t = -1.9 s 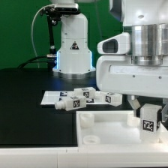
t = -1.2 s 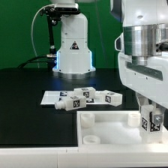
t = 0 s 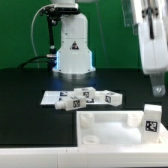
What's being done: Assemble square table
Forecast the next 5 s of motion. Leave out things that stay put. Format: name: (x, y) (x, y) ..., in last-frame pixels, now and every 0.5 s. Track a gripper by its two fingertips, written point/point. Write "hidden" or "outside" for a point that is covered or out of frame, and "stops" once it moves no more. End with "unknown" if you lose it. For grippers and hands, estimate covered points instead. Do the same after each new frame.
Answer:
gripper: (159, 84)/(161, 92) (159, 88)/(161, 96) (156, 75)/(164, 82) (152, 79)/outside (144, 82)/outside (138, 86)/outside (132, 92)/(161, 89) (131, 95)/(154, 91) (128, 96)/(150, 92) (119, 89)/(141, 86) (118, 91)/(138, 88)

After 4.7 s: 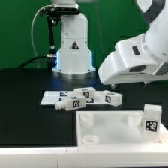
white table leg: (110, 98) (110, 98) (110, 98) (110, 98) (110, 98) (110, 98) (109, 97) (115, 93) (124, 88) (131, 88) (136, 84)
gripper: (117, 88)/(139, 86) (117, 92)/(137, 89) (115, 91)/(135, 90) (113, 92)/(133, 91) (109, 98)/(127, 97) (109, 98)/(128, 98) (112, 98)/(123, 98) (120, 93)/(130, 94) (128, 82)/(139, 83) (136, 84)/(148, 83) (137, 79)/(152, 78)

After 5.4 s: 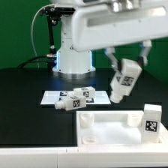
white table leg: (151, 125) (151, 125) (151, 125) (151, 125) (151, 125) (151, 125) (151, 125) (145, 124) (142, 124) stops
white table leg: (126, 80) (99, 80) (93, 92) (96, 96) (92, 103) (92, 111) (93, 117) (89, 120) (85, 121) (82, 122) (82, 122)
white square tabletop: (116, 130) (116, 130) (116, 130) (116, 130) (116, 130) (116, 130) (116, 130) (112, 129) (110, 129) stops
gripper: (123, 70)/(139, 67) (92, 67)/(110, 66) (85, 82)/(103, 77) (88, 86)/(106, 80) (83, 93)/(101, 87) (81, 99)/(98, 94) (85, 108)/(103, 103) (79, 111)/(97, 106) (76, 111)/(97, 106) (69, 114)/(104, 106) (66, 113)/(101, 107)

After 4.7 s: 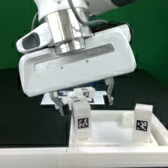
white table leg: (143, 124) (143, 124) (143, 124) (145, 124) (148, 123) (151, 124) stops
white table leg: (82, 122) (82, 122) (82, 122) (84, 122) (87, 122) (91, 123) (92, 123) (93, 123) (93, 123) (91, 124) (91, 124)
white square tabletop: (110, 129) (110, 129) (110, 129) (111, 129) (113, 129) (116, 129) stops
gripper: (69, 114)/(104, 106) (62, 118)/(96, 113) (62, 119)/(96, 114) (70, 117)/(99, 113) (80, 116)/(95, 115) (86, 115)/(95, 119) (78, 116)/(101, 120) (71, 118)/(107, 117) (71, 117)/(104, 111) (81, 116)/(97, 114) (84, 114)/(96, 117)

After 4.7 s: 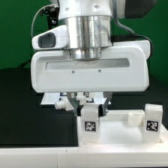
gripper: (83, 116)/(98, 116) (88, 113)/(95, 117) (87, 113)/(96, 118) (78, 112)/(110, 116) (71, 115)/(107, 113) (81, 114)/(97, 114) (80, 113)/(92, 116) (84, 111)/(89, 116) (89, 111)/(89, 116) (91, 112)/(110, 120) (83, 114)/(116, 118)

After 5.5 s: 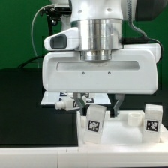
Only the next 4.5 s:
gripper: (86, 116)/(113, 117) (87, 116)/(101, 118) (94, 115)/(98, 120) (97, 115)/(95, 120) (98, 114)/(92, 121) (103, 93)/(94, 100) (104, 93)/(97, 101) (113, 92)/(110, 98) (114, 96)/(112, 102) (107, 103)/(105, 110)

